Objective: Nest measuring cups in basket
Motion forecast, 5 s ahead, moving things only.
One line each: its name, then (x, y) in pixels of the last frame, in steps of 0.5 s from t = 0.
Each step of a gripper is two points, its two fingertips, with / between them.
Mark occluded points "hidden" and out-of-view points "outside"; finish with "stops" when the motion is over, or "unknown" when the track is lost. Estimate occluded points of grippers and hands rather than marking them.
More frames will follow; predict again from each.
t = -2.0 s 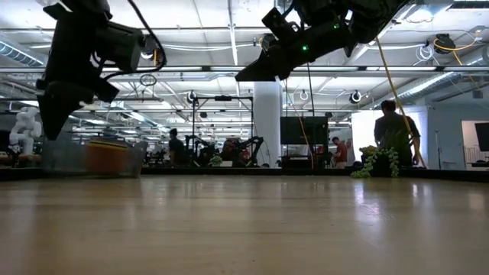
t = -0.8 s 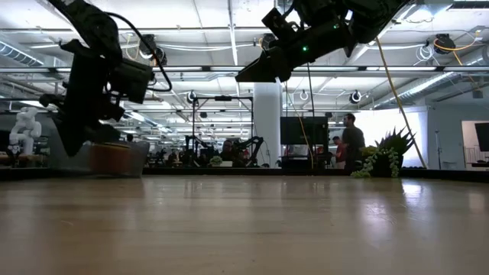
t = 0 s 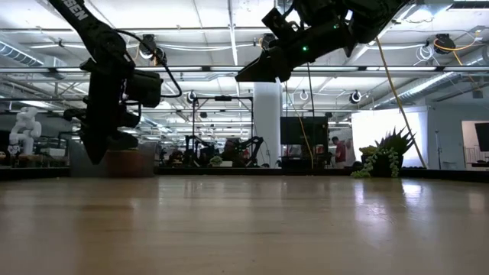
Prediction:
robot's left gripper: (93, 162)/(94, 163) (143, 126)/(144, 127) (175, 83)/(176, 83) (162, 71)/(162, 70) (158, 65)/(158, 64) (154, 67)/(154, 67) (150, 80)/(150, 80) (151, 71)/(151, 71) (150, 78)/(150, 78) (149, 83)/(149, 83) (148, 78)/(148, 77)
robot's right gripper: (233, 79)/(237, 74) (236, 76)/(241, 71) (255, 45)/(257, 47) (288, 46)/(287, 47) (340, 55)/(340, 55) (371, 50)/(371, 50) (402, 19)/(402, 19) (426, 9)/(426, 9) (440, 3)/(440, 3) (416, 34)/(416, 34) (411, 36)/(411, 36)

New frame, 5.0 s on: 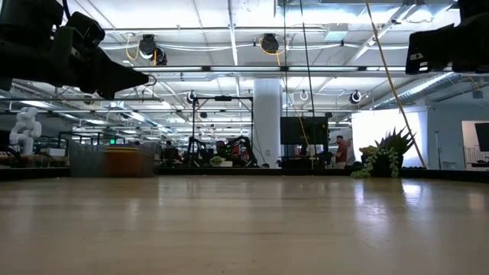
robot's left gripper: (148, 78)/(148, 77) (145, 74)/(144, 73) (146, 64)/(146, 64) (146, 62)/(146, 61) (146, 69)/(145, 68) (135, 78)/(135, 77) (121, 83)/(120, 83) (108, 56)/(108, 56) (114, 67)/(113, 67) stops
robot's right gripper: (411, 36)/(411, 36) (404, 43)/(404, 43) (389, 59)/(389, 59) (378, 75)/(378, 75) (369, 86)/(369, 86) stops

